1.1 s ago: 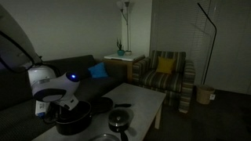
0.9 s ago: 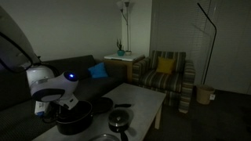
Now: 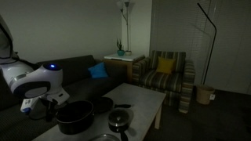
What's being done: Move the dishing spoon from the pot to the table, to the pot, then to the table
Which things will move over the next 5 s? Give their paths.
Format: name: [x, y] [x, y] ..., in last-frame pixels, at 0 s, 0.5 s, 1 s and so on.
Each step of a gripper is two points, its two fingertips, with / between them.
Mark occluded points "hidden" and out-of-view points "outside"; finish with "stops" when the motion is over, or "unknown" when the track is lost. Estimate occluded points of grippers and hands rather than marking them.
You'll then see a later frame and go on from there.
gripper: [51, 121]/[52, 109] [46, 122]/[47, 110] [46, 122]/[46, 111] [37, 127]/[36, 117] [41, 125]/[40, 116] [51, 123]/[50, 114] [53, 126]/[51, 117] [55, 122]/[54, 118] [55, 121]/[54, 118] [53, 121]/[52, 118] [51, 119]/[51, 117]

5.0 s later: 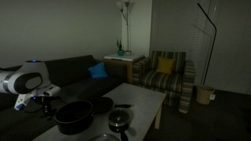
black dishing spoon: [65, 115] [67, 114] [69, 112] [69, 113] [63, 124] [60, 133] [57, 139] [73, 139] [78, 139] stops
gripper: [51, 119]/[51, 117] [50, 118]/[50, 116] [54, 116]/[55, 114] [54, 117]/[55, 114] [43, 129]/[45, 126] [35, 138]/[36, 134] outside outside outside outside outside/[41, 134]

